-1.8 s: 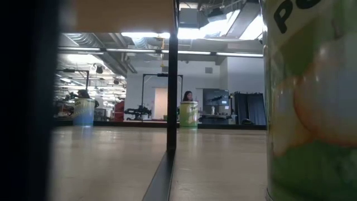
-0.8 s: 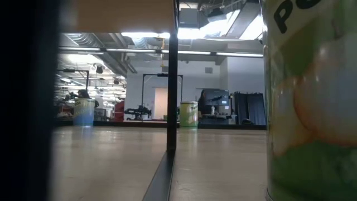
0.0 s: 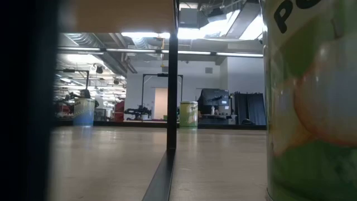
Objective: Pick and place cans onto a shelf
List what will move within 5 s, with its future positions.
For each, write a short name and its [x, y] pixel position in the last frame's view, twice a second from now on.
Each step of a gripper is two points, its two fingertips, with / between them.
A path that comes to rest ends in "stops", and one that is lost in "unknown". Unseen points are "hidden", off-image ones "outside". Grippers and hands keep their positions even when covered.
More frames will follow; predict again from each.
right gripper: outside outside outside outside outside outside [197, 9]/[201, 11] [200, 28]/[202, 29] [200, 41]/[202, 42] stops

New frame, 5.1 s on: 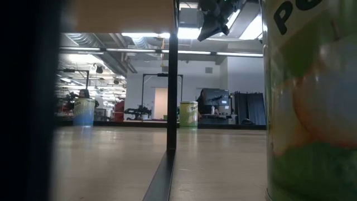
left gripper: outside outside outside [60, 46]/[65, 47] [67, 60]/[72, 60] [74, 74]/[79, 74] [80, 80]/[84, 79] [85, 80]/[89, 80] [90, 80]/[94, 80] [99, 77]/[104, 76] [93, 82]/[98, 82]
right gripper: [197, 40]/[200, 41] [196, 36]/[199, 37] [194, 31]/[196, 33] [191, 27]/[194, 28] [190, 26]/[193, 27] [189, 24]/[192, 26] [190, 30]/[193, 32] [192, 41]/[195, 42] [195, 51]/[198, 53] stops

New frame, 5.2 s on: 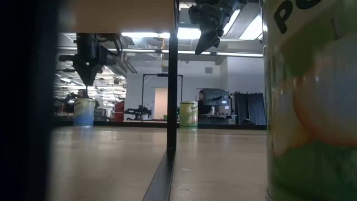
left gripper: [86, 86]/[91, 86] [84, 96]/[87, 97] [84, 98]/[87, 99] [84, 98]/[87, 99] [84, 98]/[87, 99] [84, 98]/[87, 99] [84, 98]/[87, 99] [85, 98]/[87, 99] [95, 76]/[98, 78] [98, 54]/[102, 56] [97, 45]/[101, 46]
right gripper: [195, 53]/[198, 55] [195, 53]/[198, 55] [195, 53]/[198, 55] [195, 53]/[198, 55] [195, 53]/[198, 55] [195, 53]/[198, 55] [195, 53]/[198, 55] [195, 53]/[198, 55] [189, 50]/[192, 52] [189, 66]/[192, 68] [193, 77]/[195, 79]

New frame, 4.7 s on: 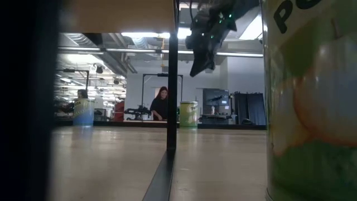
green pear can: [189, 114] [189, 114] [189, 114] [189, 114] [189, 114] [187, 114] [186, 112] [185, 101] [185, 89] [177, 73] [150, 52]
left gripper: [98, 46]/[102, 47] [96, 45]/[100, 45] [93, 44]/[98, 43] stops
right gripper: [190, 75]/[193, 77] [195, 79]/[197, 81] [199, 83]/[201, 85] [199, 85]/[202, 85] [199, 94]/[202, 96] [194, 99]/[197, 102] [189, 100]/[193, 103] [189, 88]/[192, 90] [188, 76]/[190, 78] [179, 58]/[182, 59] [154, 34]/[157, 36]

